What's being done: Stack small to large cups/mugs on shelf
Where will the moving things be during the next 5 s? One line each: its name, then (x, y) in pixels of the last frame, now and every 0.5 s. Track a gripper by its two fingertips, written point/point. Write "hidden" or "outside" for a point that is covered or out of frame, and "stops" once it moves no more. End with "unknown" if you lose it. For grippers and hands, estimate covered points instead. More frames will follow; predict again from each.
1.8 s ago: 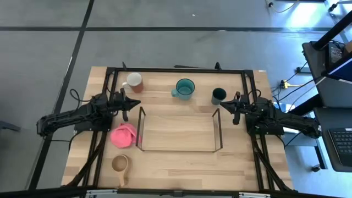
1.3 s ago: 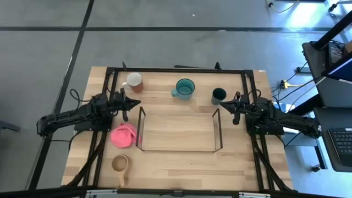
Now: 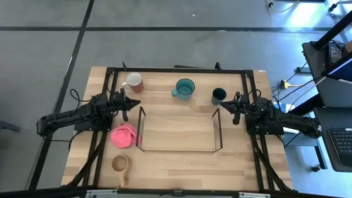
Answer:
robot's right gripper: (220, 103)/(220, 103) (220, 103)/(220, 103) (220, 103)/(220, 103) (220, 102)/(221, 102) (220, 102)/(221, 102) (220, 102)/(221, 102) (232, 93)/(232, 93) (243, 86)/(243, 85) (229, 77)/(229, 76) (215, 67)/(215, 66) (205, 69)/(205, 69)

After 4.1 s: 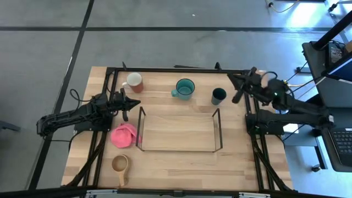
robot's left gripper: (141, 102)/(141, 102) (141, 102)/(141, 102) (141, 102)/(141, 102) (141, 102)/(141, 102) (141, 102)/(141, 102) (141, 102)/(141, 102) (141, 102)/(141, 102) (141, 102)/(141, 102) (137, 94)/(137, 94) (126, 82)/(126, 82) (121, 78)/(121, 78)
robot's right gripper: (226, 74)/(227, 73) (214, 65)/(214, 65) (202, 72)/(202, 71) (195, 71)/(195, 71) (193, 67)/(193, 67) (196, 59)/(196, 58) (197, 57)/(197, 57) (199, 52)/(199, 52) (197, 59)/(197, 59) stops

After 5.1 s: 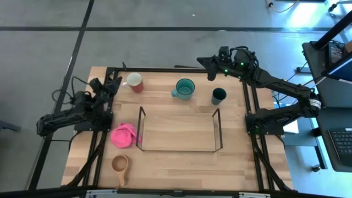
red and white mug: (134, 83) (134, 83) (134, 83) (134, 83) (134, 83) (134, 83) (134, 84) (137, 74) (154, 83) (163, 97) (166, 111)
robot's left gripper: (123, 77)/(123, 77) (124, 76)/(126, 77) (125, 70)/(129, 72) (126, 74)/(129, 76) (128, 77)/(131, 79) (128, 77)/(130, 79) (130, 79)/(130, 79) (131, 66)/(131, 66) (148, 75)/(148, 75) (159, 96)/(159, 96) (159, 106)/(159, 106)
robot's right gripper: (197, 58)/(197, 58) (199, 57)/(199, 57) (210, 59)/(213, 58) (213, 63)/(217, 63) (213, 63)/(217, 63) (212, 64)/(217, 63) (213, 64)/(217, 64) stops

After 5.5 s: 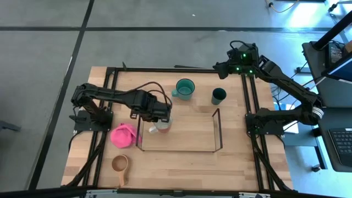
robot's left gripper: (154, 119)/(154, 119) (153, 124)/(153, 124) (153, 124)/(155, 124) (154, 118)/(156, 118) (153, 104)/(155, 105) (157, 104)/(157, 104) (155, 110)/(155, 110) (160, 113)/(160, 114) (160, 115)/(160, 115) (159, 119)/(159, 119) (157, 118)/(157, 119)
robot's right gripper: (213, 66)/(216, 64) (213, 69)/(216, 66) (213, 69)/(216, 67) (212, 71)/(215, 69) (201, 91)/(201, 90) (185, 111)/(185, 111) (181, 118)/(181, 118) (178, 124)/(178, 124) (175, 127)/(175, 127) stops

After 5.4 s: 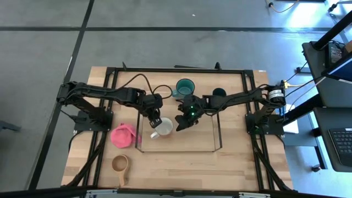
robot's right gripper: (176, 130)/(176, 130) (173, 129)/(173, 129) (172, 125)/(172, 125) (173, 121)/(173, 121) (175, 133)/(175, 133) (172, 135)/(172, 135) (170, 135)/(171, 135) (170, 131)/(170, 131) (171, 126)/(171, 125) (175, 130)/(175, 130) (173, 134)/(173, 134)

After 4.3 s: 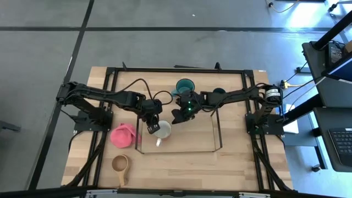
robot's left gripper: (156, 123)/(156, 123) (157, 120)/(157, 120) (161, 120)/(161, 120) (161, 120)/(161, 121) (159, 122)/(159, 123) (158, 121)/(158, 121) (156, 114)/(156, 115) (142, 113)/(142, 113) (133, 111)/(133, 112) (136, 114)/(136, 115) (138, 111)/(138, 111)
robot's right gripper: (172, 125)/(172, 125) (175, 134)/(175, 134) (172, 134)/(172, 134) (170, 134)/(171, 134) (170, 132)/(170, 132) (171, 132)/(171, 132) (173, 132)/(173, 132) (172, 132)/(173, 132) (172, 131)/(172, 131) (172, 128)/(172, 128) (172, 127)/(172, 127)

